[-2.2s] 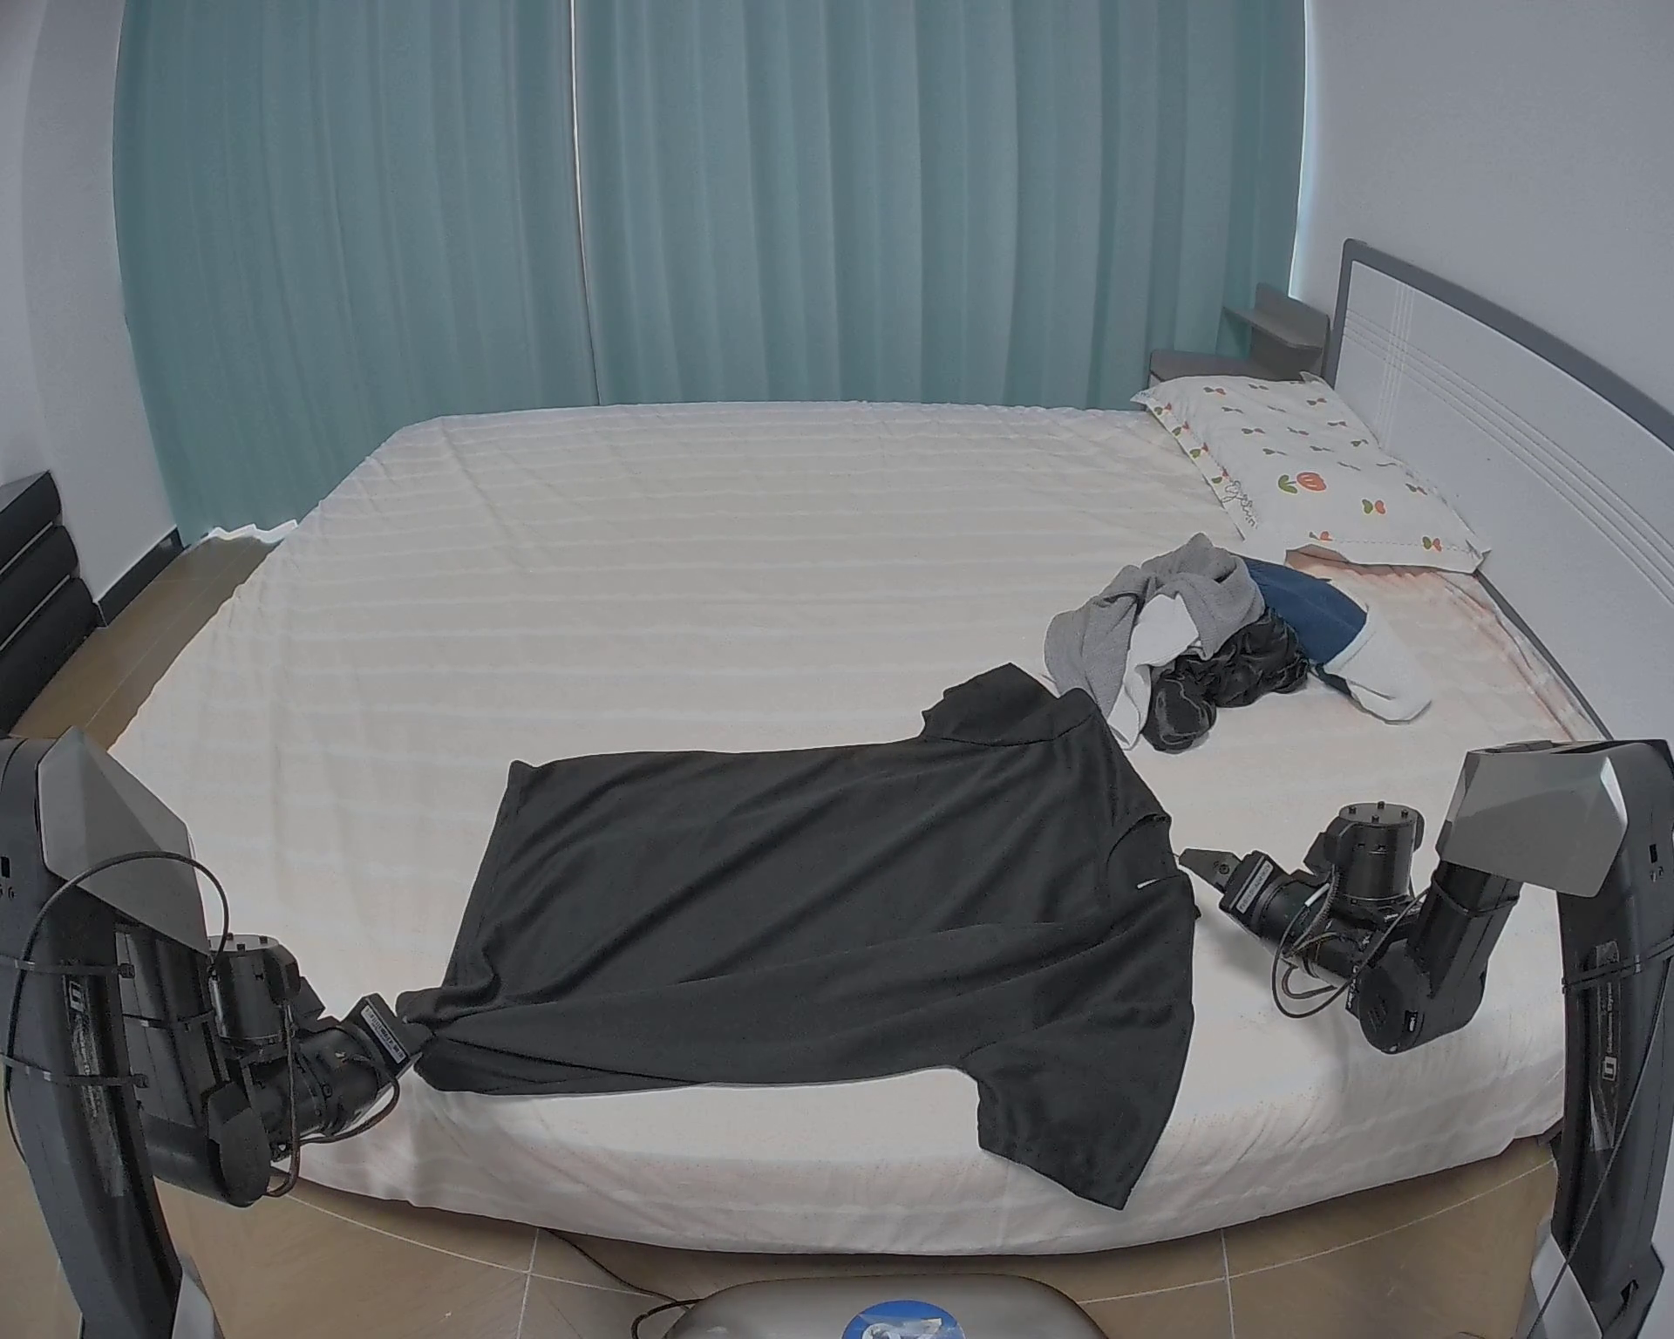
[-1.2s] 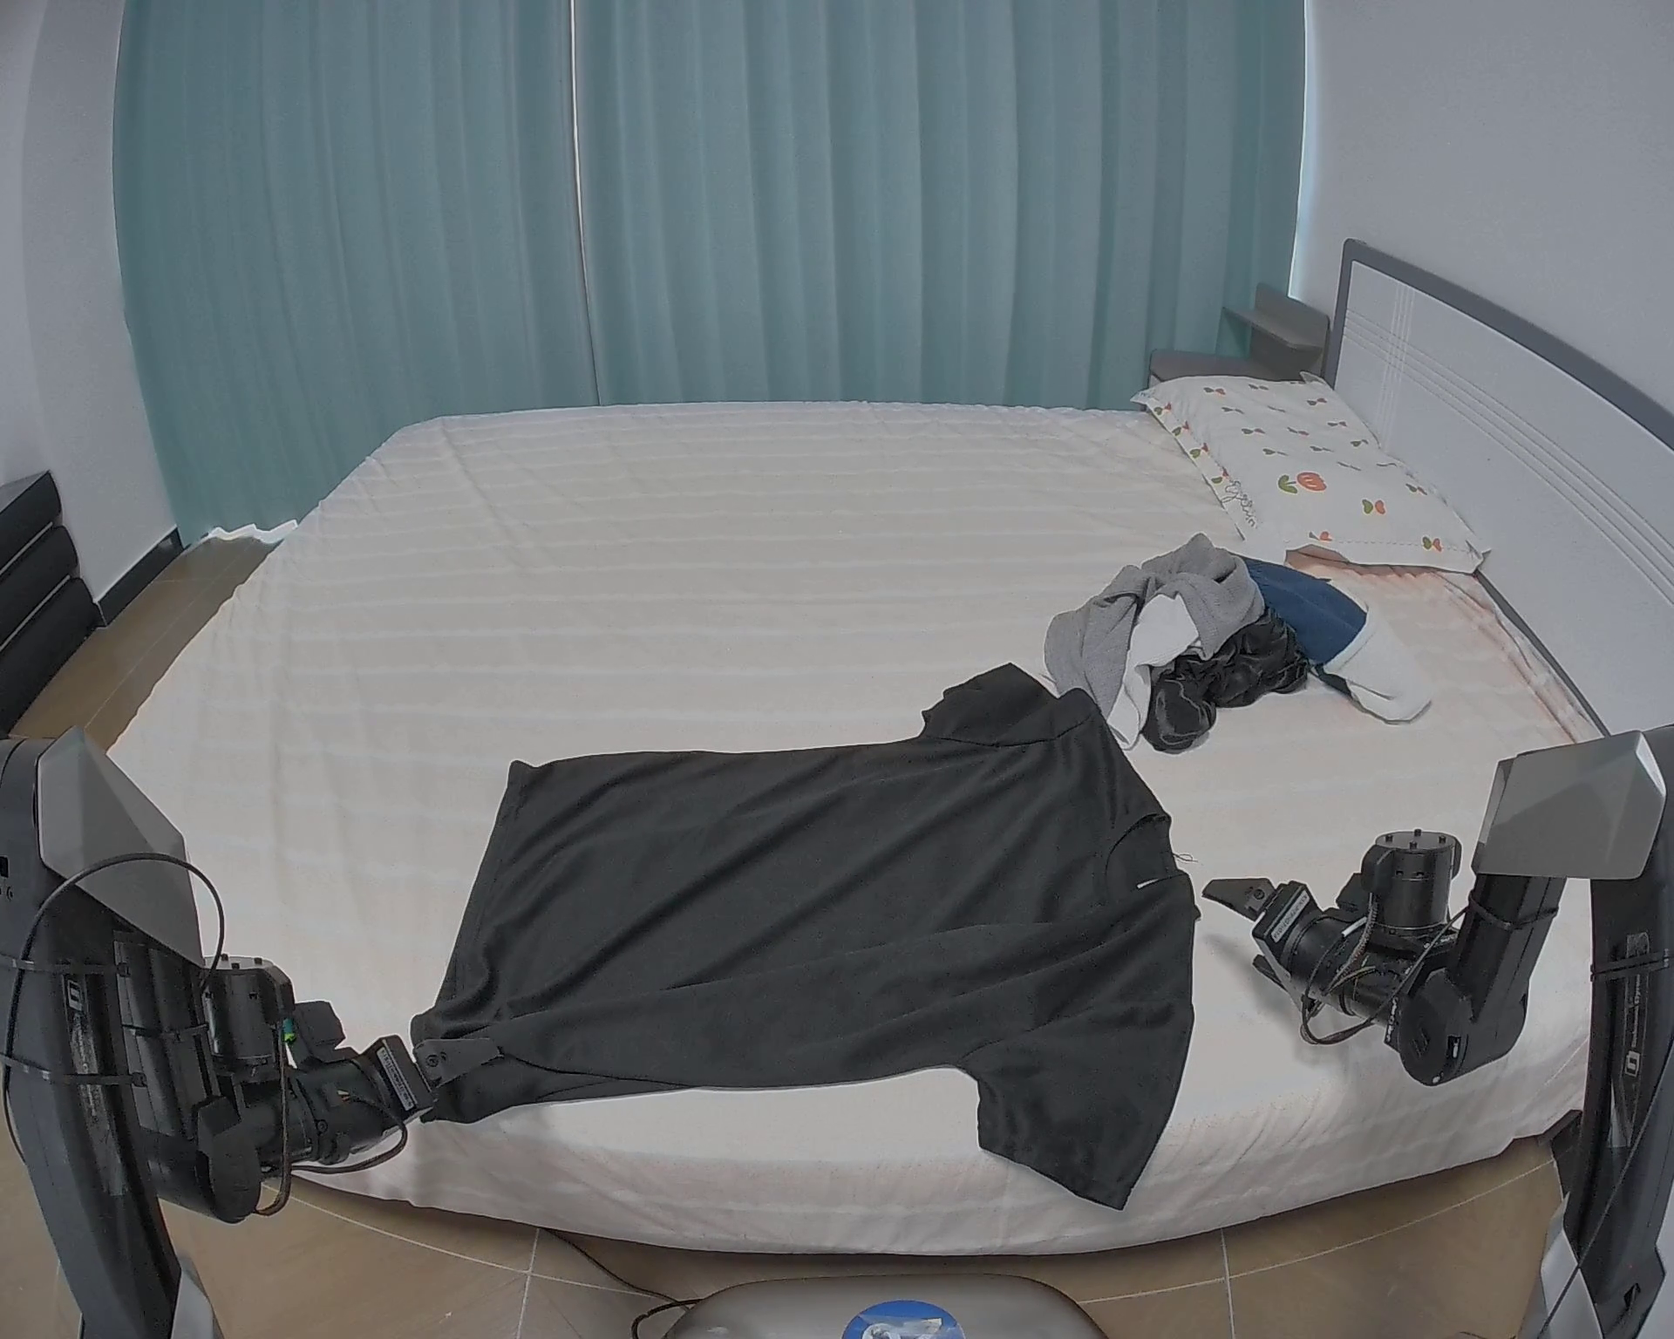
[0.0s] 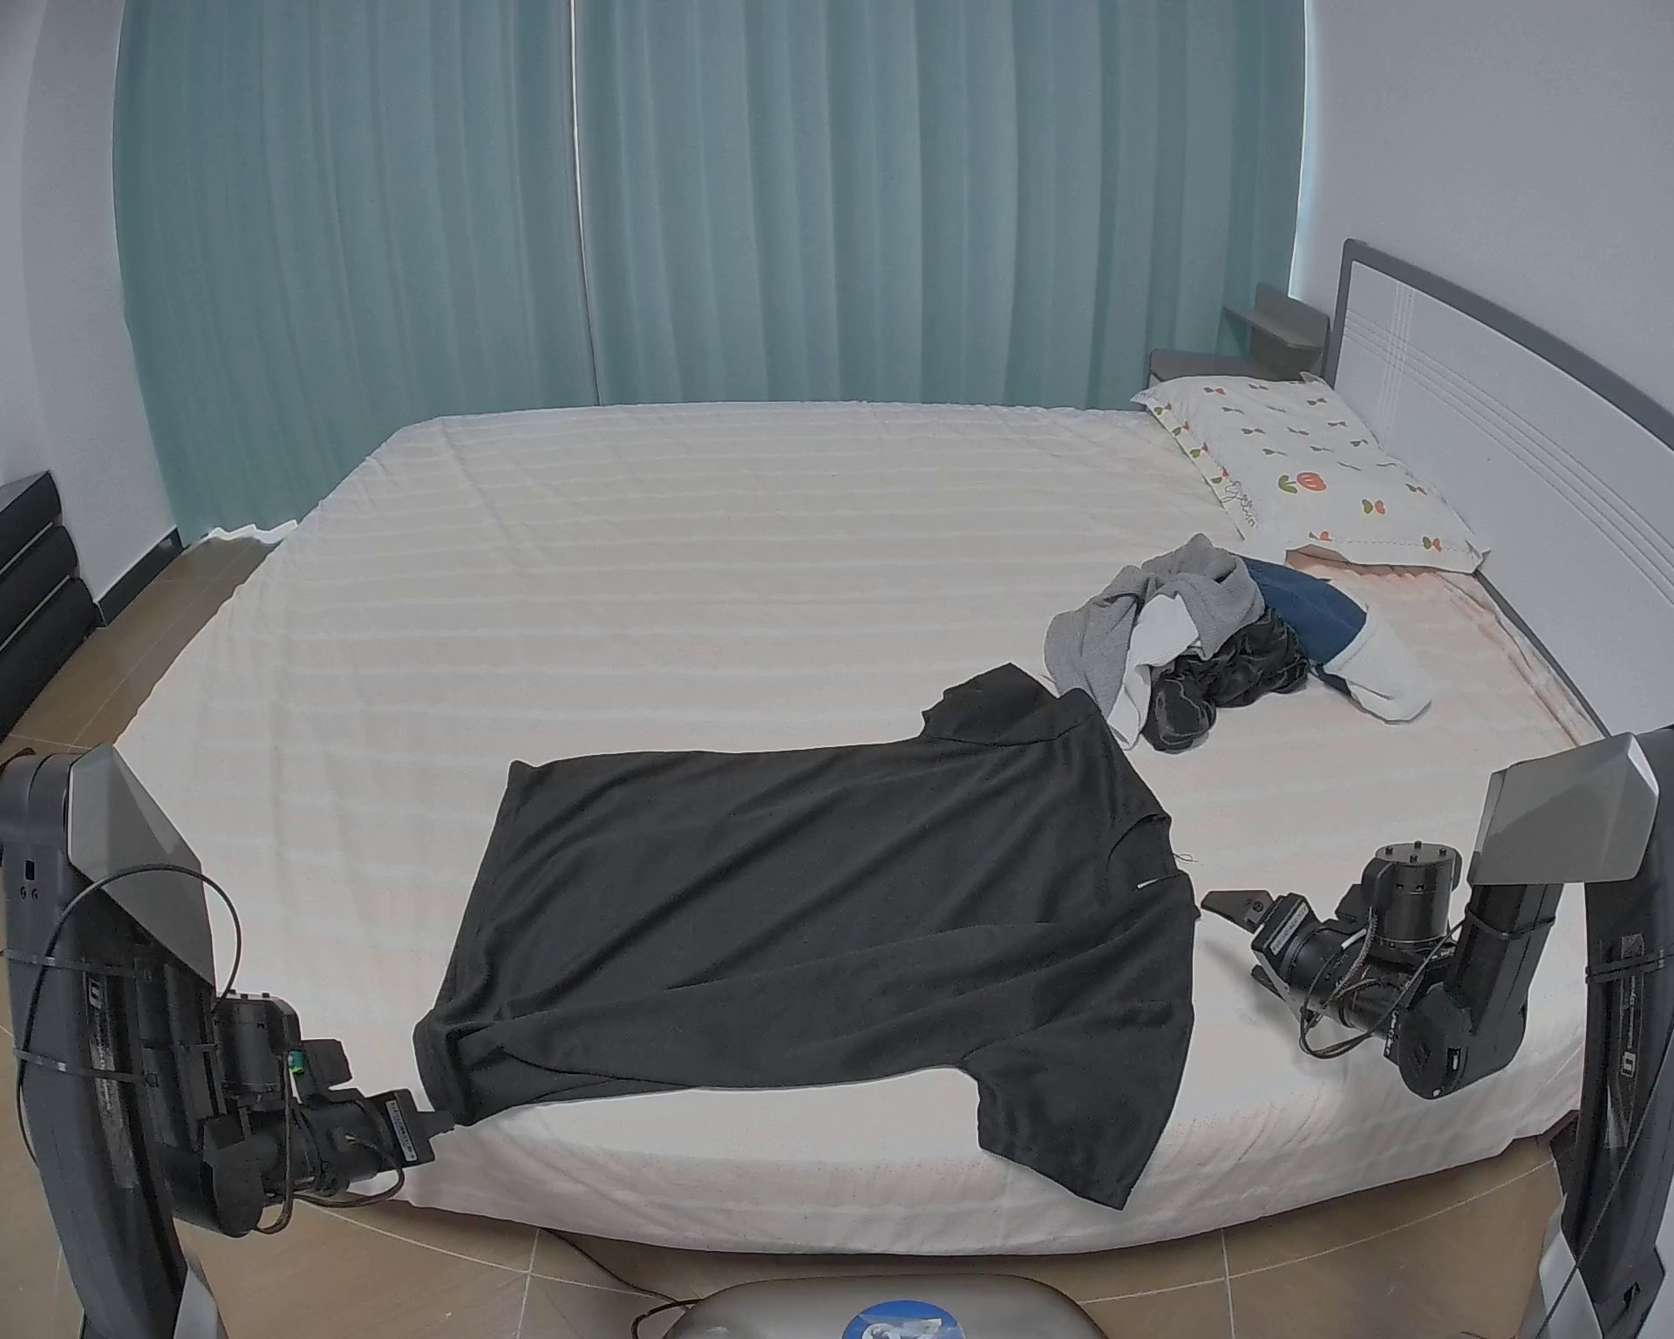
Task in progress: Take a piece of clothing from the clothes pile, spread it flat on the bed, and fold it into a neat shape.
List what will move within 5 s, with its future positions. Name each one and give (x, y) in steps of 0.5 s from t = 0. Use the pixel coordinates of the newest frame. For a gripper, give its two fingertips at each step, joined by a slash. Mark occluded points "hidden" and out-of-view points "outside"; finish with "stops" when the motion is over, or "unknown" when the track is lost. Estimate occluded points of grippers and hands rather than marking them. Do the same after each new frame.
black T-shirt: (855, 923) (855, 922) (856, 920) (858, 918) (861, 918) (866, 922) (866, 942) (866, 960) (863, 986) stops
robot's left gripper: (443, 1119)/(448, 1118) (417, 1104)/(420, 1101) (397, 1038)/(400, 1034) (389, 1021)/(392, 1017) (389, 1020)/(391, 1016) (385, 1023)/(387, 1019) (359, 1048)/(363, 1046) (339, 1049)/(343, 1047) (345, 1112)/(349, 1112) (349, 1168)/(354, 1168) (347, 1157)/(352, 1157)
robot's right gripper: (1211, 892)/(1258, 961) (1188, 966)/(1247, 1015) (1138, 1018)/(1208, 1052) (1108, 1051)/(1184, 1076) (1173, 1058)/(1177, 1059) (1214, 1069)/(1218, 1071) (1235, 1128)/(1239, 1129) (1256, 1173)/(1261, 1173) (1272, 1208)/(1276, 1208) (1285, 1224)/(1290, 1223) (1286, 1164)/(1291, 1163)

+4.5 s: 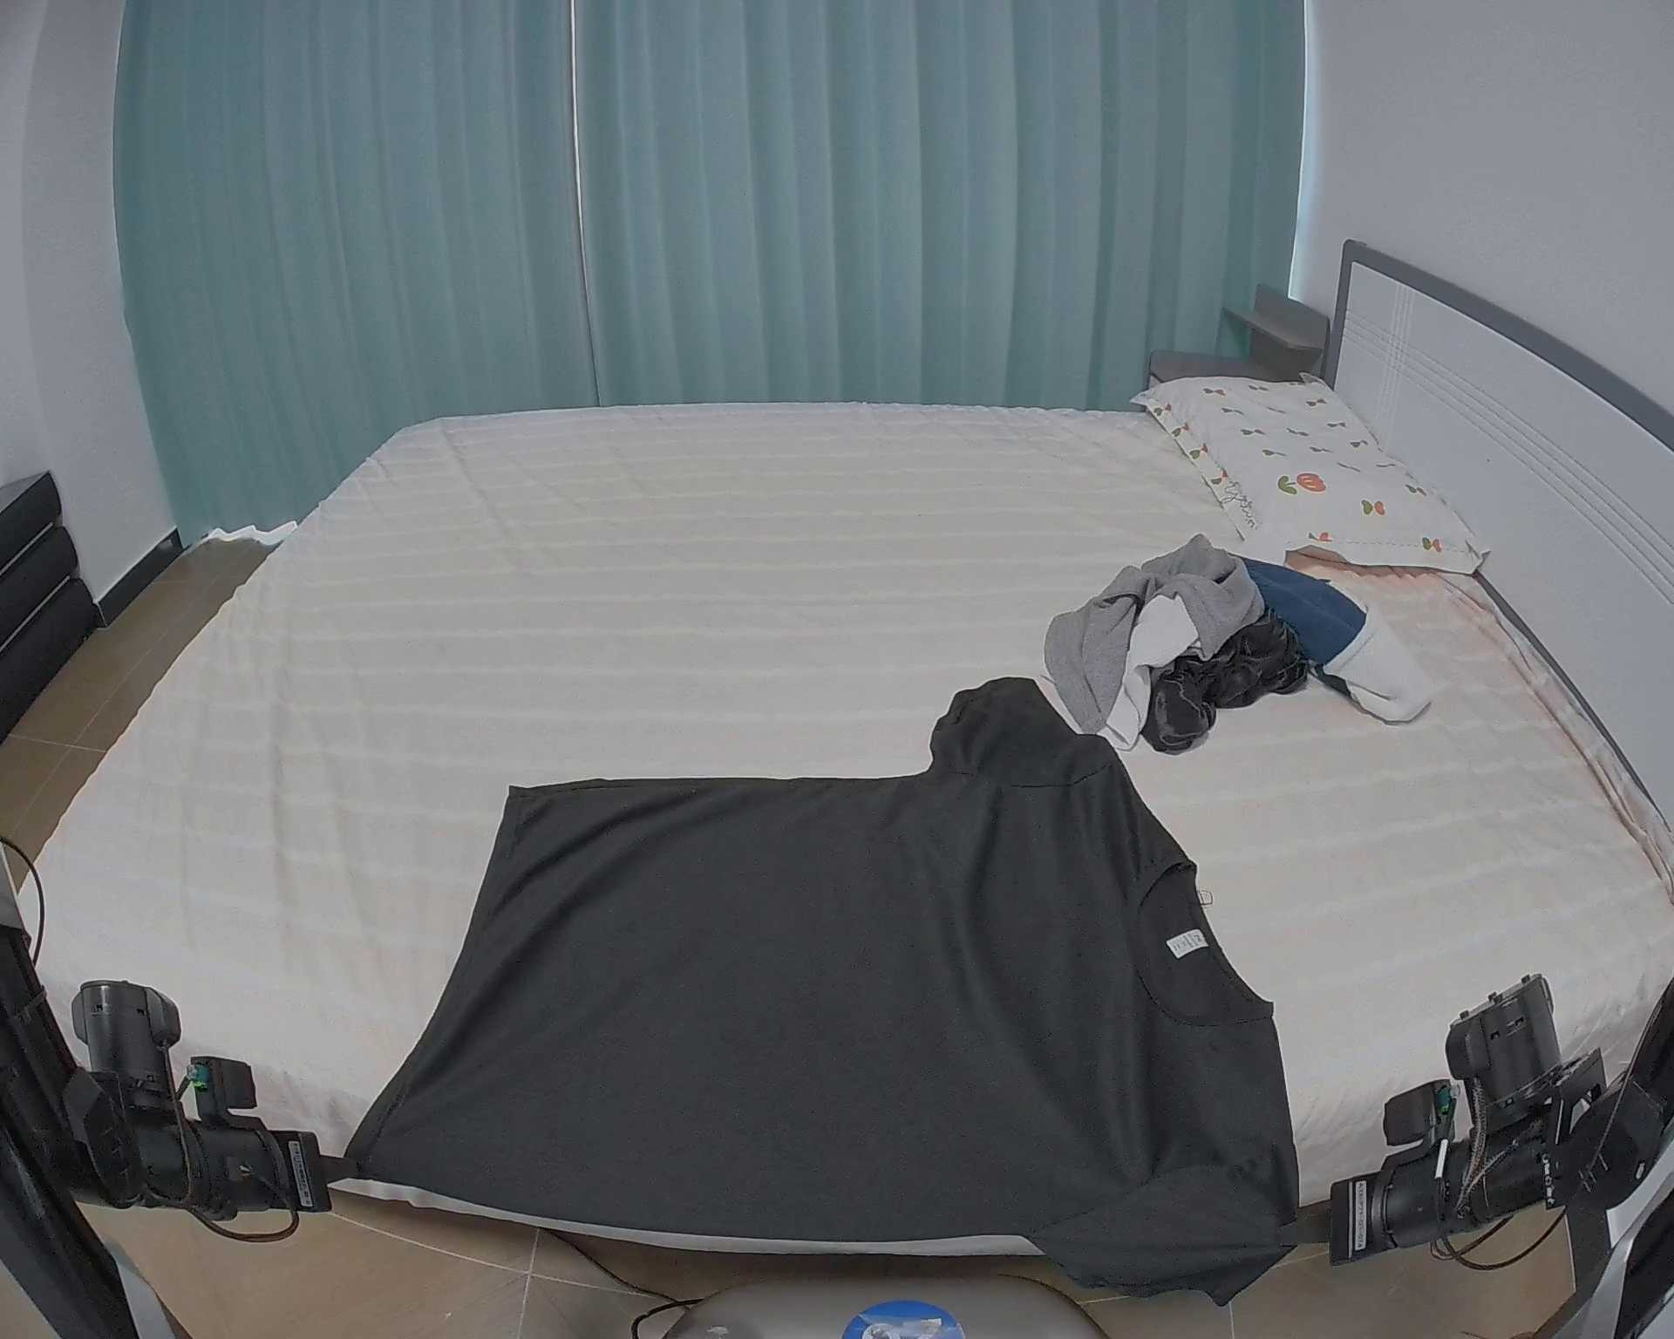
black T-shirt: (863, 1004) (859, 996) (864, 956) (868, 932) (868, 930) (868, 946) (874, 960) (868, 983) (861, 983) (866, 955) (868, 941)
robot's left gripper: (349, 1168)/(354, 1168) (347, 1157)/(352, 1157) (361, 1018)/(364, 1013) (404, 958)/(406, 952) (382, 934)/(384, 928) (375, 1002)/(378, 998) (364, 1039)/(368, 1037) (342, 1081)/(347, 1080) (365, 1111)/(370, 1110) (403, 986)/(406, 982) (430, 967)/(433, 963)
robot's right gripper: (1285, 1224)/(1290, 1223) (1286, 1164)/(1291, 1163) (1272, 1006)/(1277, 1006) (1273, 922)/(1277, 924) (1281, 943)/(1285, 945) (1306, 1030)/(1310, 1030) (1318, 1078)/(1322, 1078) (1311, 1152)/(1316, 1151) (1294, 1101)/(1299, 1100) (1273, 985)/(1278, 986) (1251, 919)/(1255, 921)

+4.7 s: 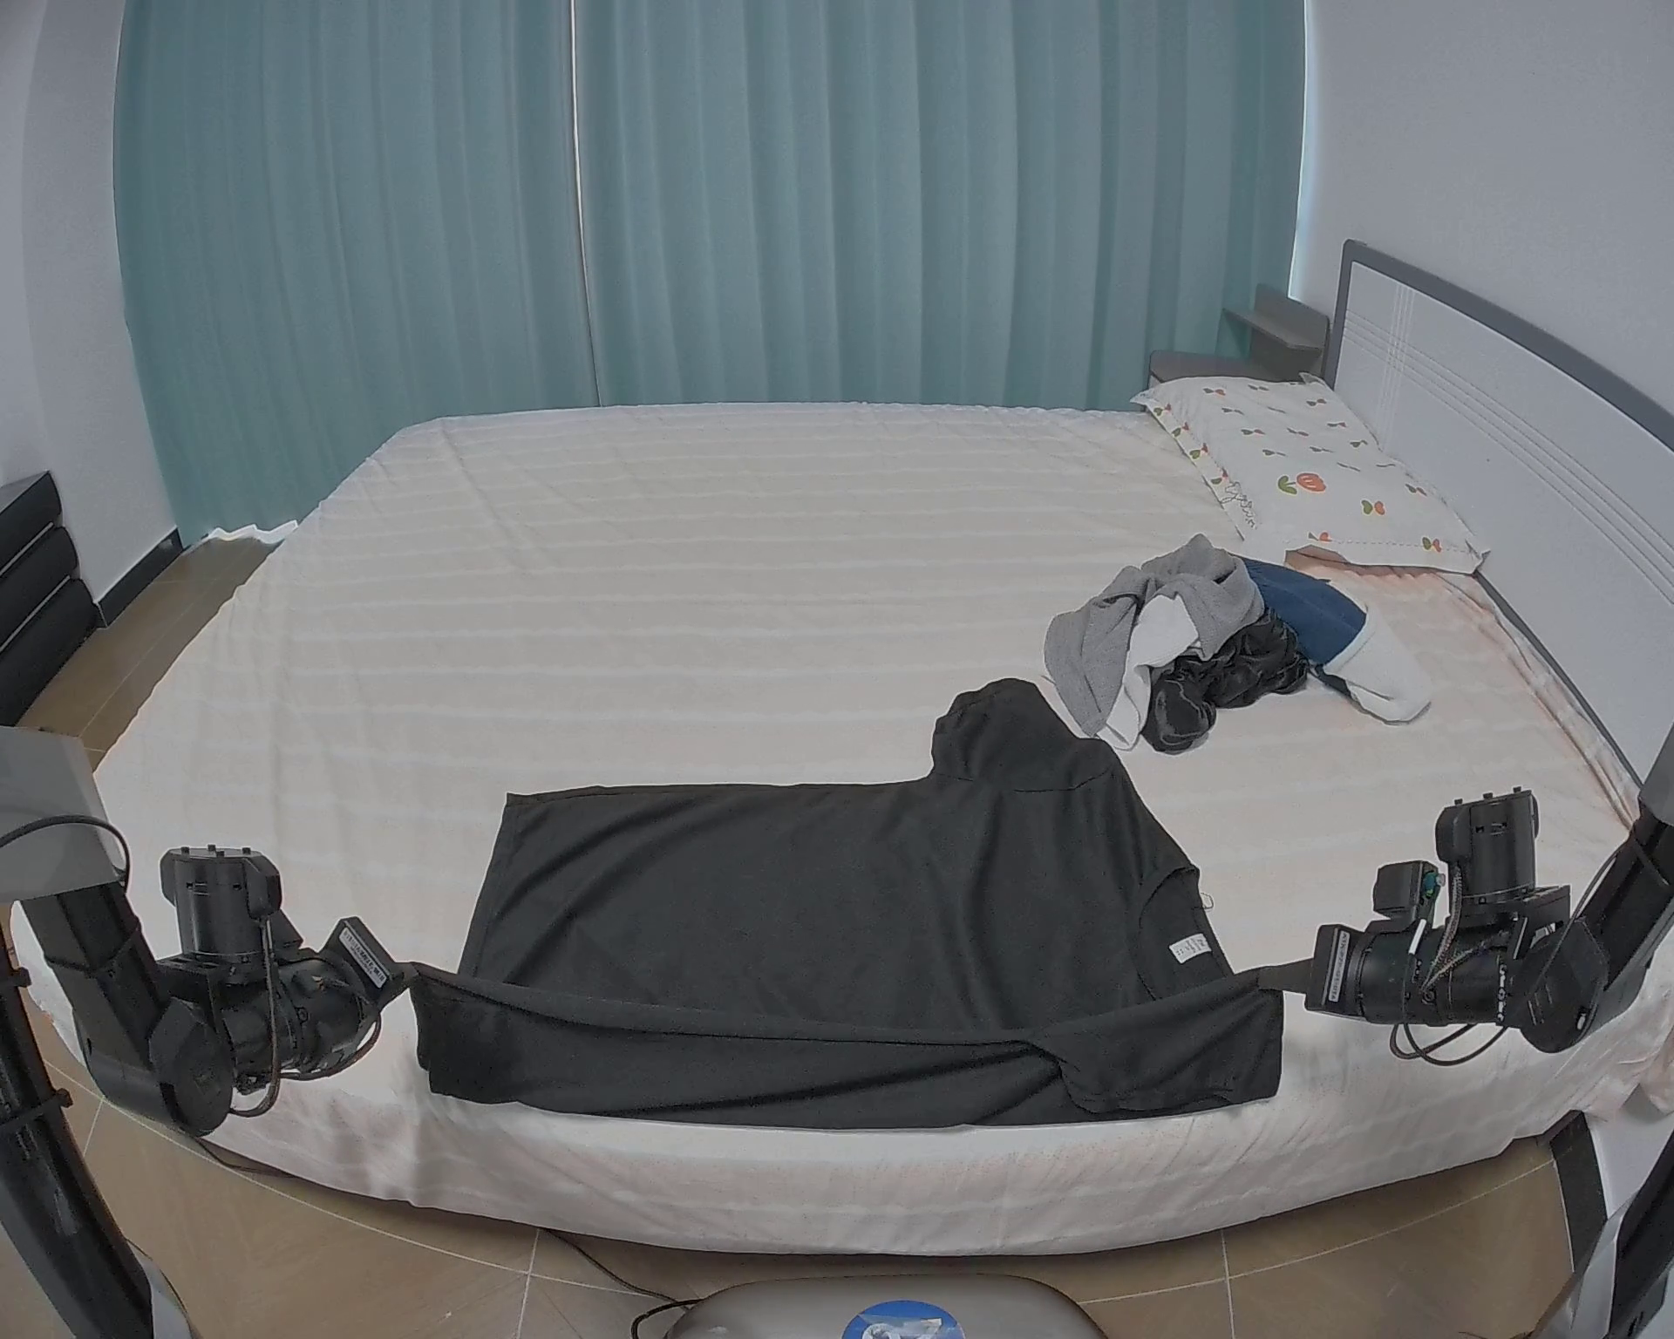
black T-shirt: (868, 944) (868, 939) (868, 933) (868, 931) (851, 951) (834, 971) (824, 981) stops
robot's left gripper: (411, 973)/(414, 968) (437, 962)/(440, 957) (445, 966)/(458, 943) (430, 1008)/(478, 919) (430, 1009)/(462, 909) (415, 991)/(454, 896) (410, 963)/(484, 908) (402, 1002)/(479, 953) (402, 1020)/(469, 976) (391, 986)/(395, 983) (391, 991)/(394, 988)
robot's right gripper: (1267, 963)/(1271, 964) (1242, 915)/(1247, 916) (1214, 910)/(1244, 927) (1207, 895)/(1256, 955) (1204, 899)/(1249, 966) (1200, 909)/(1245, 976) (1195, 920)/(1243, 984) (1181, 946)/(1232, 1007) (1180, 948)/(1232, 1008) (1161, 961)/(1219, 1013) (1135, 963)/(1195, 1011)

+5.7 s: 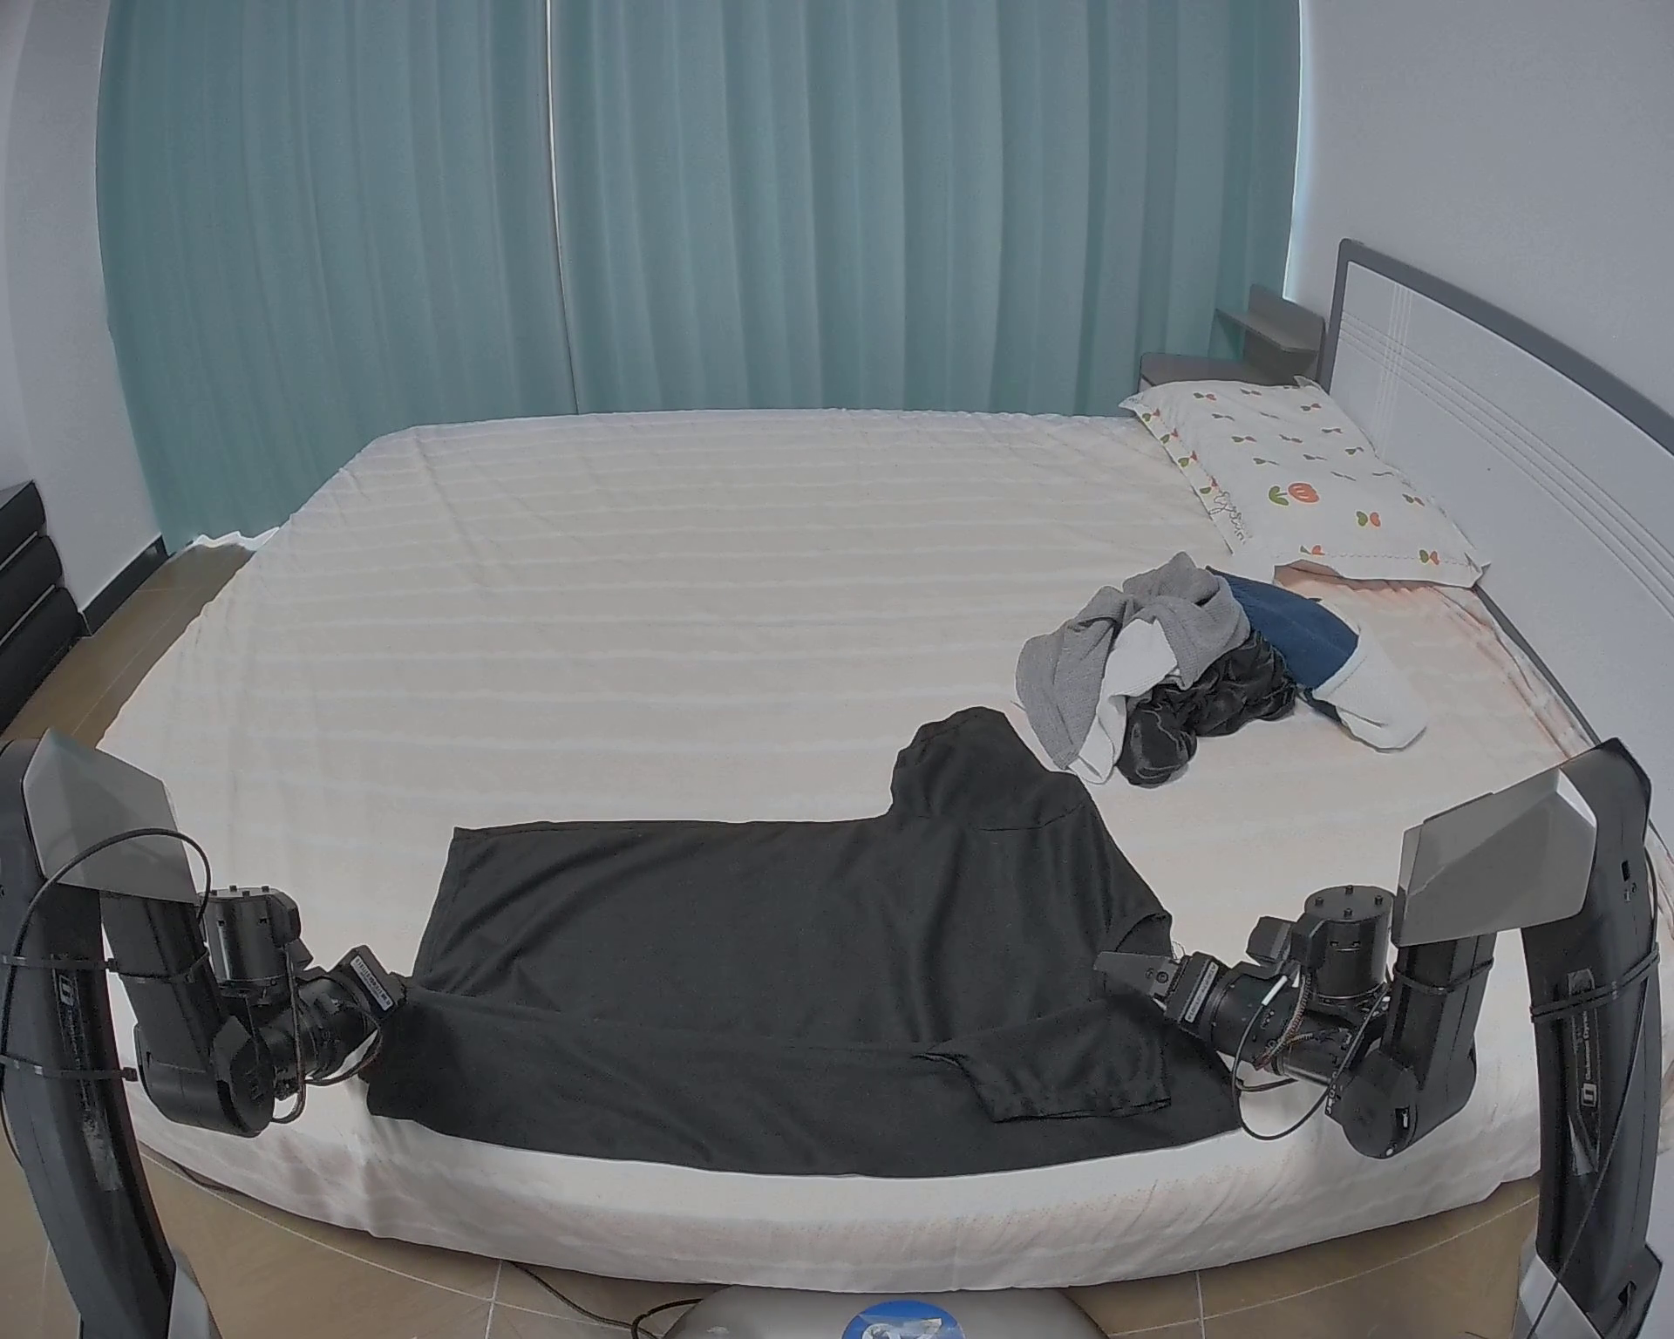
black T-shirt: (824, 983) (824, 982) (824, 981) (824, 981) (823, 981) (821, 978) (822, 961) (828, 937) (847, 942) stops
robot's left gripper: (392, 986)/(396, 982) (393, 987)/(397, 984) (393, 988)/(397, 985) (392, 994)/(402, 984) (382, 1011)/(439, 944) (388, 998)/(431, 922) stops
robot's right gripper: (1107, 946)/(1170, 984) (1119, 967)/(1157, 987) (1153, 966)/(1156, 968) (1151, 956)/(1161, 962) (1146, 914)/(1201, 971) (1132, 957)/(1187, 1022) (1147, 971)/(1197, 1044) (1144, 979)/(1195, 1051) (1143, 978)/(1195, 1050) (1132, 987)/(1187, 1058) (1116, 999)/(1175, 1067)

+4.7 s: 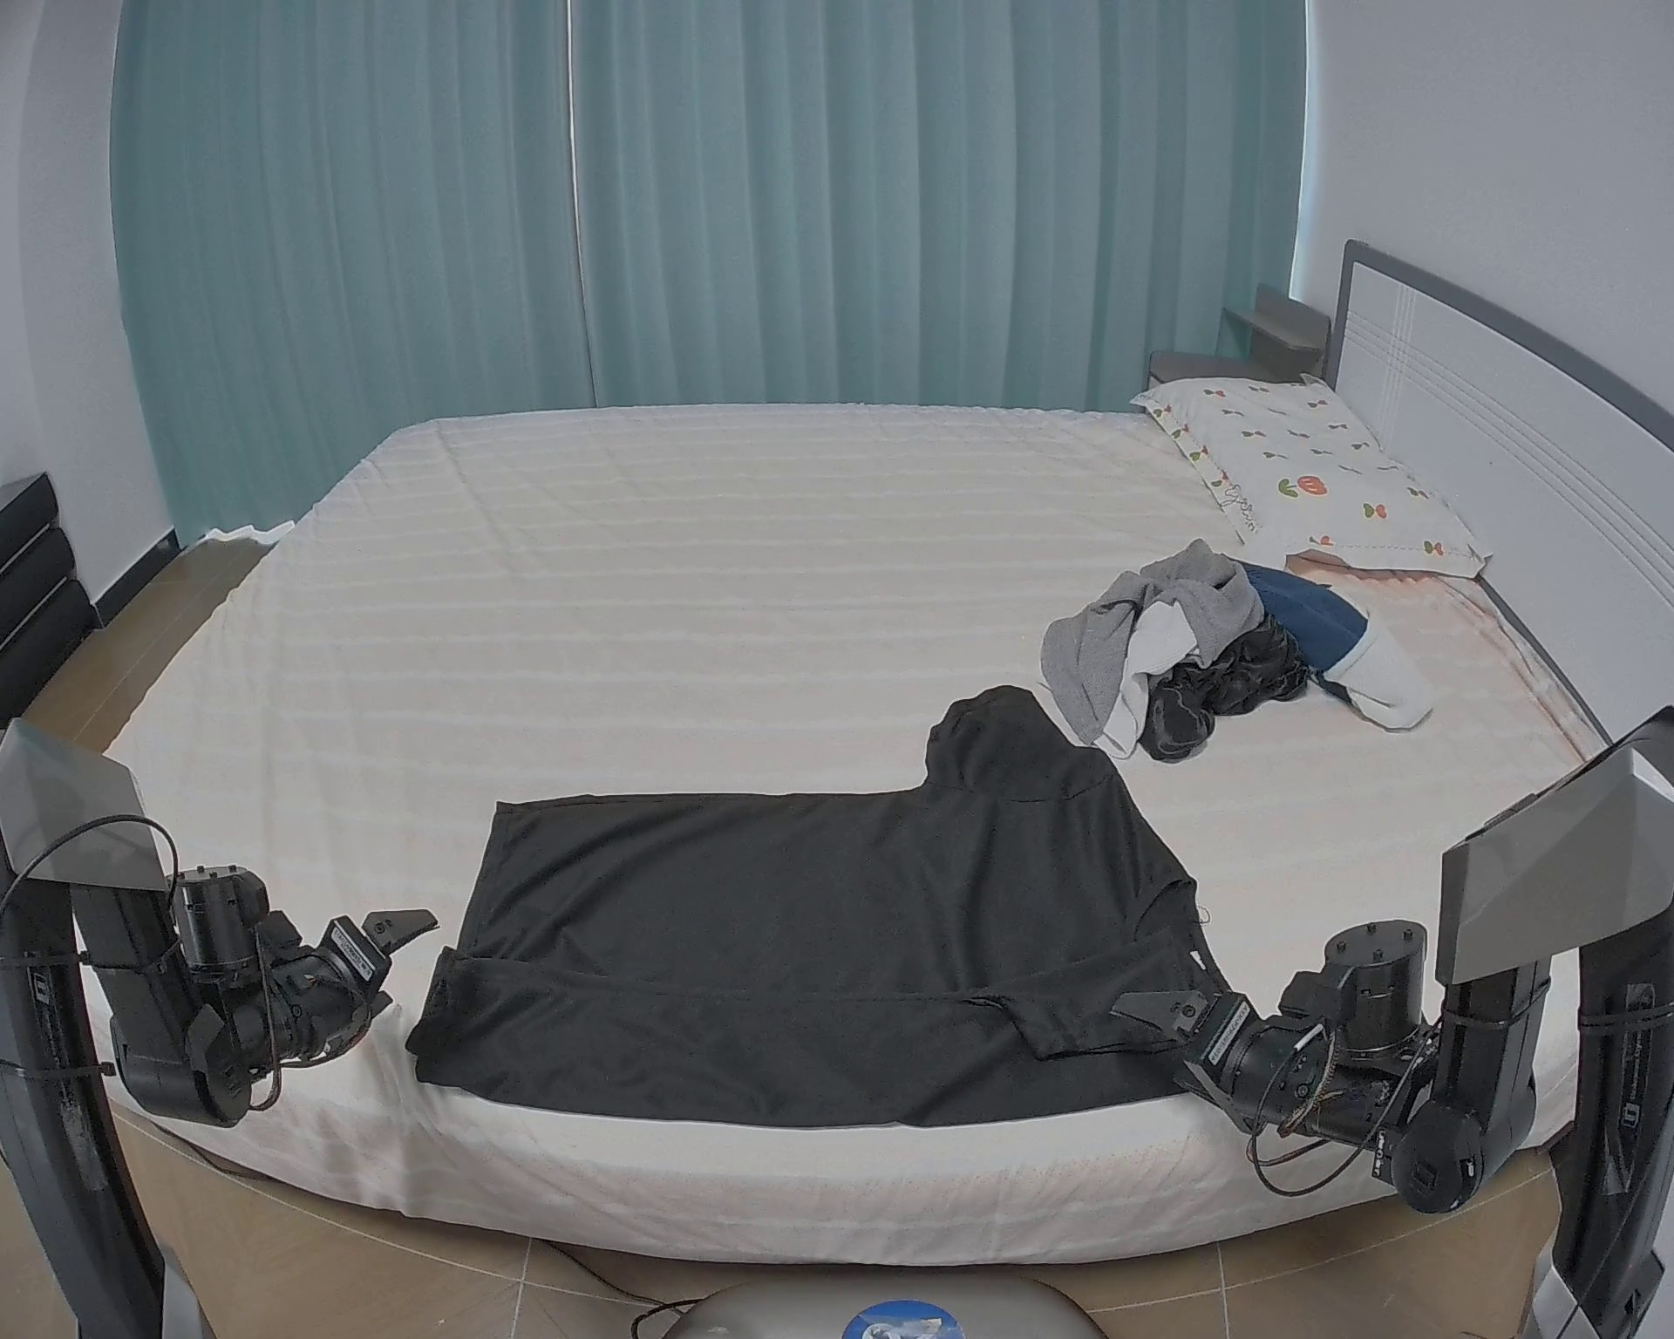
robot's right gripper: (1125, 992)/(1181, 1062) (1111, 1000)/(1171, 1068) (1108, 1002)/(1166, 1073) (1105, 1004)/(1164, 1074) (1104, 1007)/(1163, 1076) (1096, 1014)/(1157, 1081) (1101, 994)/(1158, 1067) (1092, 958)/(1146, 1034) (1075, 956)/(1137, 1031) (1071, 974)/(1140, 1046) (1072, 980)/(1139, 1048)

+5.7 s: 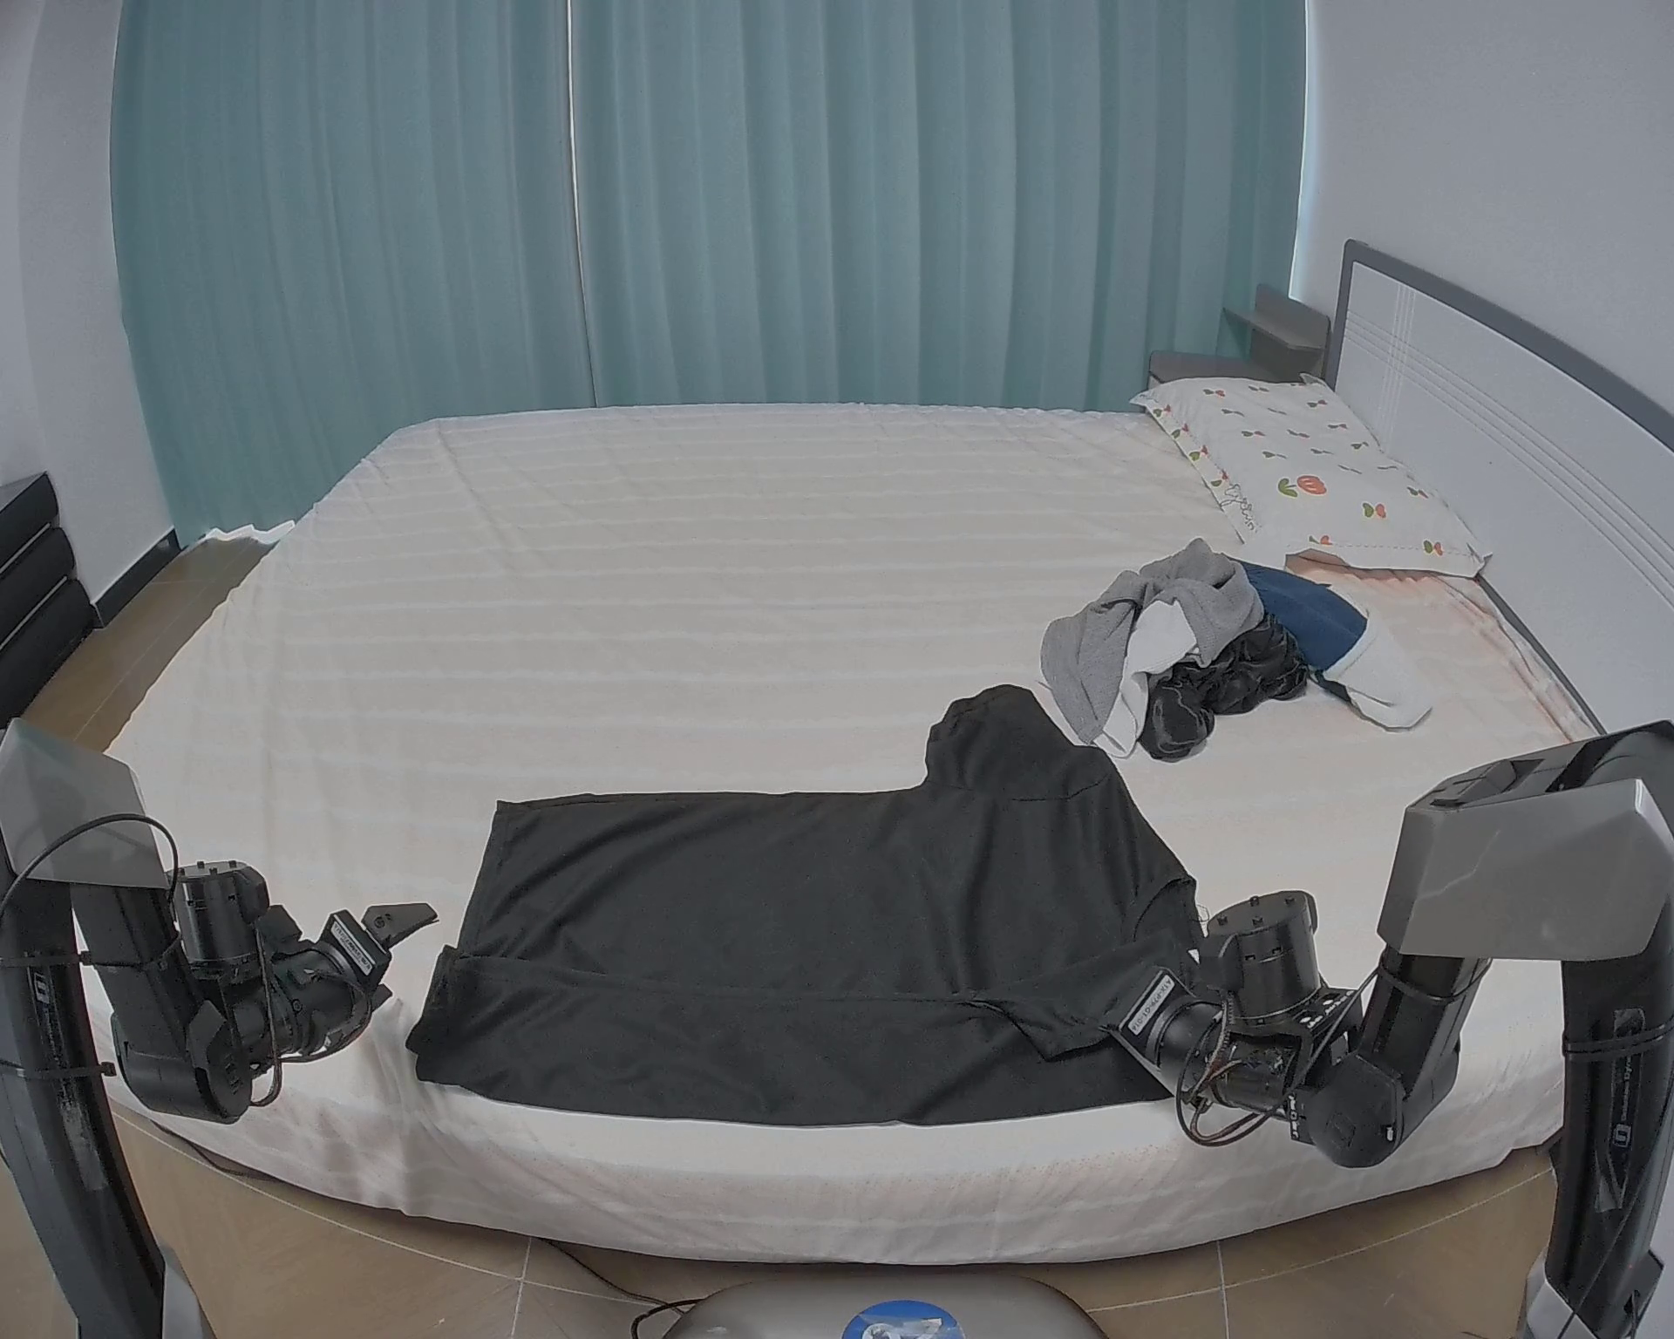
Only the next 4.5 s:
robot's right gripper: (1109, 1010)/(1114, 1014) (1117, 1033)/(1121, 1037) (1090, 1035)/(1160, 1082) (1144, 960)/(1216, 1028) (1157, 989)/(1195, 1024) (1191, 1009)/(1194, 1013) (1178, 950)/(1242, 1017) (1190, 929)/(1245, 1003) stops

